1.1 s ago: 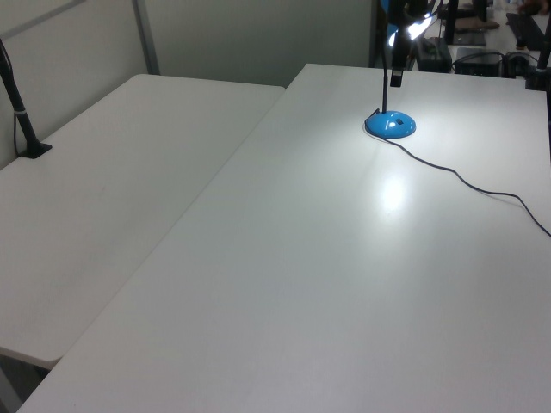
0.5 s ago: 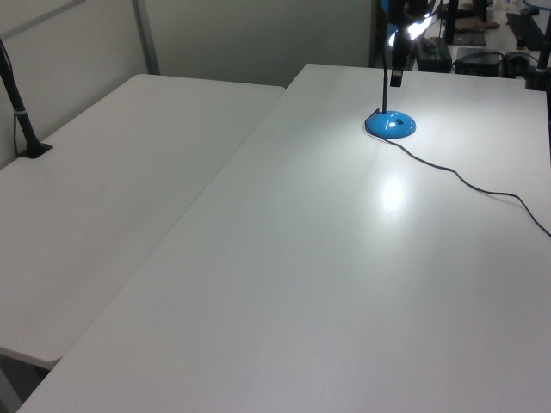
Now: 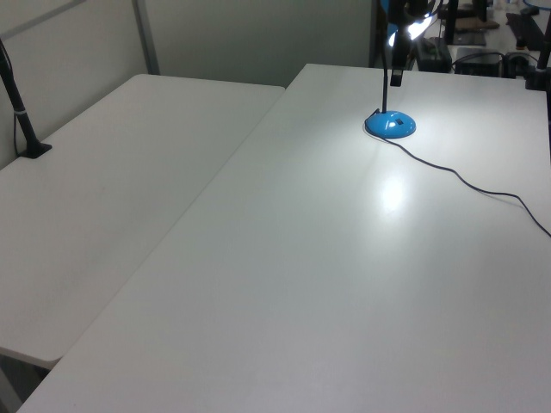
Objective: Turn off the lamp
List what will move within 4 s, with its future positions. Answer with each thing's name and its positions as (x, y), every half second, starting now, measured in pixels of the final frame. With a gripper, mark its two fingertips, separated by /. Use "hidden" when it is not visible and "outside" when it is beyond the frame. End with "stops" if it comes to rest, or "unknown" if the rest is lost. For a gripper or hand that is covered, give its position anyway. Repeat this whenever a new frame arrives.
gripper: (398, 74)/(395, 86) (409, 61)/(405, 74) (422, 61)/(415, 75) (403, 99)/(400, 102) (401, 111)/(401, 111) (402, 118)/(402, 118) (402, 123)/(402, 123) stops

